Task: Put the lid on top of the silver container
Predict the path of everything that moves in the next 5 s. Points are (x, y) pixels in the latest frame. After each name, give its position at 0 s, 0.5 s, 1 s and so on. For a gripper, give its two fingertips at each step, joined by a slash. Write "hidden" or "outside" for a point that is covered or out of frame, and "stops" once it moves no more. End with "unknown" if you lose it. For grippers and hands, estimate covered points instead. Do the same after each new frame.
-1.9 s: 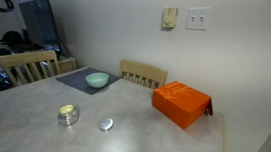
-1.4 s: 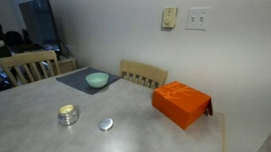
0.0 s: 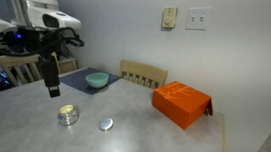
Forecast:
black robot gripper: (55, 96)/(52, 87) (61, 102)/(59, 92) (63, 97)/(60, 88) (70, 101)/(67, 92) (87, 110)/(86, 100) (98, 117)/(97, 107) (101, 122)/(99, 112) (104, 127)/(102, 117) (104, 130)/(101, 121) (100, 135)/(97, 125) (98, 137)/(94, 127)

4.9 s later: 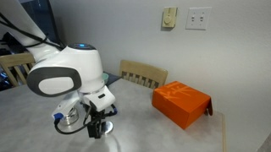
black robot gripper: (97, 138)/(94, 127) (99, 136)/(95, 126) (101, 134)/(97, 124) (101, 135)/(98, 124) (101, 136)/(98, 125) (105, 132)/(102, 122) (110, 125)/(108, 115) (110, 124)/(109, 114) (106, 131)/(107, 119) (106, 130)/(107, 119) (106, 128)/(107, 119)

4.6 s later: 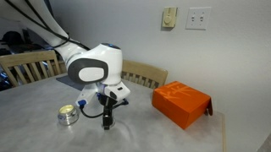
round silver lid: (108, 123) (106, 122) (96, 111) (78, 97) (64, 97) (66, 103) (68, 102) (72, 100) (75, 99) (72, 99) (65, 100)
black robot gripper: (107, 129)/(108, 119) (106, 128)/(107, 119) (97, 115)/(96, 108) (82, 99)/(74, 95) (69, 99)/(60, 95) (72, 105)/(62, 101) (73, 105)/(64, 101) (77, 103)/(68, 98) (79, 101)/(72, 97) (75, 102)/(69, 97) (67, 104)/(63, 98)

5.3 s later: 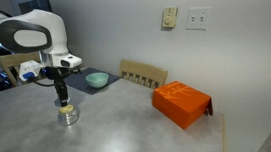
round silver lid: (62, 101) (63, 106) (64, 109) (66, 109) (68, 108) (70, 108) (69, 106) (69, 105) (67, 104) (67, 103) (67, 101)
silver container with yellow interior: (68, 115) (68, 115) (68, 115) (68, 115) (68, 115) (68, 114) (68, 113) (67, 111) (66, 110) stops
black robot gripper: (64, 106)/(61, 98) (65, 110)/(61, 102) (66, 113)/(62, 105) (68, 113)/(64, 105) (71, 112)/(66, 105) (73, 111)/(67, 105) (72, 110)/(67, 103) (71, 108)/(66, 102) (70, 107)/(65, 101) (69, 106)/(65, 100) (68, 105)/(65, 99)

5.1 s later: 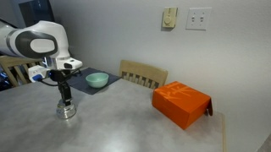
round silver lid: (66, 101) (66, 102) (66, 102) (66, 101) (65, 100) (64, 99) (63, 101) (62, 104) (62, 103) stops
black robot gripper: (68, 105)/(65, 98) (68, 105)/(65, 99) (68, 105)/(65, 99) (67, 105)/(64, 98) (65, 104)/(63, 97) (64, 103)/(63, 96) (62, 105)/(63, 98) (61, 109)/(63, 100) (60, 108)/(62, 100) stops

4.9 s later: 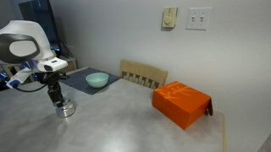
round silver lid: (61, 102) (63, 100) (64, 100) (65, 100) (67, 99) (67, 98) (67, 98) (67, 97) (67, 97) (65, 96) (62, 98)
black robot gripper: (60, 106)/(62, 99) (62, 105)/(64, 97) (63, 105)/(64, 97) (65, 104)/(65, 97) (67, 103)/(66, 96) (68, 102)/(66, 96) (68, 101)/(66, 95) (68, 101)/(66, 95) (67, 100)/(66, 95) (65, 100)/(64, 94) (62, 101)/(62, 95)

